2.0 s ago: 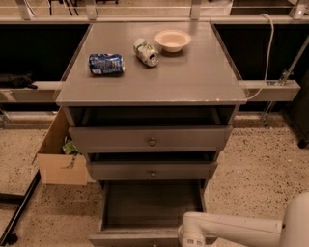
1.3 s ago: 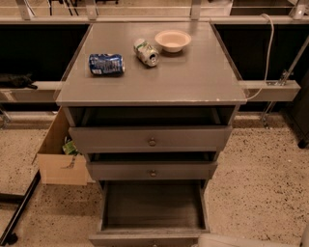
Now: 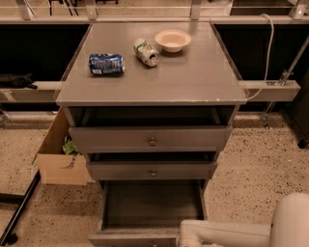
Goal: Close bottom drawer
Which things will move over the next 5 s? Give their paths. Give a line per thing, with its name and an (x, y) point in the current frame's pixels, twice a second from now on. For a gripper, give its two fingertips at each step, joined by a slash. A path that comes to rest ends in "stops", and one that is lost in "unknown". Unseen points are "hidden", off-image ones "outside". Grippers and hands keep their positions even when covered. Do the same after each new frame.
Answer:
grey wooden drawer with round knob: (154, 212) (154, 211) (154, 208) (154, 208) (154, 208) (154, 208) (154, 208) (154, 208) (154, 208) (154, 207) (154, 204)
white robot gripper with yellow fingers: outside (176, 234)/(178, 245) (174, 230)/(175, 240) (172, 226)/(174, 237) (175, 229)/(176, 240) outside outside outside outside outside (178, 228)/(181, 245)

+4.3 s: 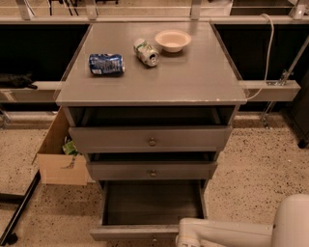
white robot gripper with yellow fingers: outside (178, 228)/(181, 245) (178, 228)/(181, 245) (177, 228)/(180, 245) (176, 227)/(178, 241) (178, 229)/(180, 244) outside outside outside outside outside

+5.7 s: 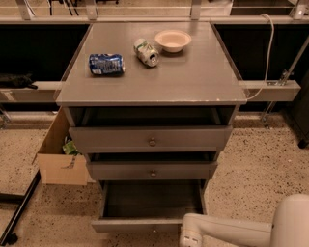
white robot gripper with yellow fingers: (189, 236)/(191, 245) (189, 236)/(191, 245) (189, 236)/(191, 245) (189, 236)/(191, 245) (188, 236)/(190, 245) (180, 233)/(183, 245) (177, 231)/(179, 245) (179, 233)/(181, 245) (179, 231)/(182, 245) (178, 225)/(181, 245) (177, 221)/(181, 245)

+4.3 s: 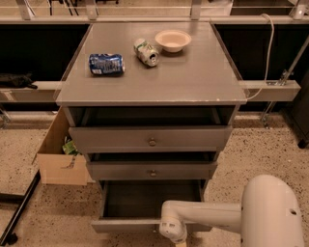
white robot gripper with yellow fingers: (178, 226)/(181, 245) (177, 223)/(181, 245) (180, 224)/(183, 244) (182, 227)/(185, 242) (182, 228)/(184, 241) (182, 230)/(185, 242) (183, 236)/(185, 245) (169, 221)/(171, 230) (154, 206)/(156, 214) (164, 208)/(166, 216) (177, 213)/(179, 221)

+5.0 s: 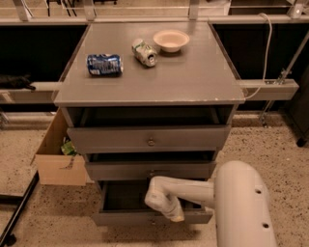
white robot gripper with yellow fingers: (177, 213)/(179, 221) (181, 215)/(183, 223) (181, 218)/(183, 227) (182, 223)/(184, 232) (187, 230)/(190, 240) (189, 229)/(191, 239) (191, 228)/(193, 239) (189, 230)/(191, 241) (180, 235)/(182, 245) outside outside

